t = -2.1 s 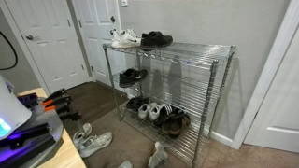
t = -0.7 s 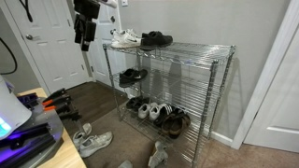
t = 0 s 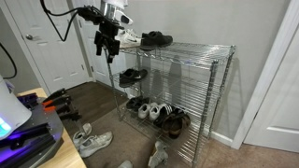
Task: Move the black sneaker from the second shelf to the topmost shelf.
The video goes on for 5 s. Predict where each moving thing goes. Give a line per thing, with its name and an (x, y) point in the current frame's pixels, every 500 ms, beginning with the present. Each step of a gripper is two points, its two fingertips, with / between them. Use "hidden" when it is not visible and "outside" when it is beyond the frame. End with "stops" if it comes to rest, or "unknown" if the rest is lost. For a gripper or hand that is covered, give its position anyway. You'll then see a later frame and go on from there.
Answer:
gripper: (109, 63)/(99, 56) (122, 65)/(111, 59) (122, 65)/(111, 59) (113, 79)/(104, 73) (107, 84)/(98, 78) (111, 85)/(103, 80) (115, 82)/(107, 77) (114, 81)/(106, 75) (115, 84)/(108, 78) (118, 77)/(112, 71) (129, 68)/(124, 64)

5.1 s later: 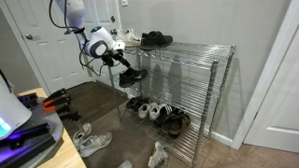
black sneaker with white swoosh: (133, 77) (133, 77) (133, 77) (132, 77) (131, 77) (124, 78) (113, 77) (111, 78) (109, 78) (111, 73) (111, 74)
gripper: (130, 69)/(125, 65) (129, 78)/(124, 75) (128, 80)/(123, 77) (126, 81)/(124, 79) (126, 81)/(126, 81) (120, 81)/(119, 81) (108, 79)/(108, 79) (100, 80)/(100, 80) (99, 79)/(98, 79) (99, 74)/(99, 74) (99, 75)/(99, 75)

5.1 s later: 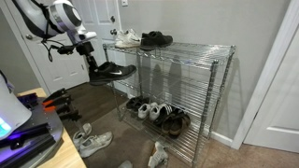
black sneaker with white swoosh: (111, 74) (120, 75) (129, 72) (131, 60) (128, 44) (128, 33) (133, 31) (139, 28) (146, 24) (152, 21) (157, 24)
gripper: (99, 75)/(99, 75) (105, 78)/(105, 77) (114, 74)/(114, 73) (116, 60)/(117, 59) (108, 41)/(109, 41) (104, 28)/(105, 29) (114, 24)/(114, 24) (123, 27)/(123, 27) (134, 19)/(134, 19) (136, 19)/(136, 19) (141, 19)/(141, 19)

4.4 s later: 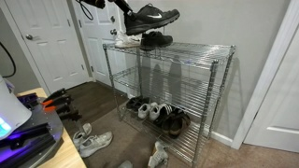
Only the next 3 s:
black sneaker with white swoosh: (151, 20) (156, 23) (162, 27) (168, 37) (168, 41) stops
gripper: (136, 19)/(136, 19) (138, 20)/(139, 20) (151, 22)/(151, 22) (160, 34)/(160, 34) (165, 32)/(164, 33) (165, 20)/(162, 22) (162, 16)/(159, 19)

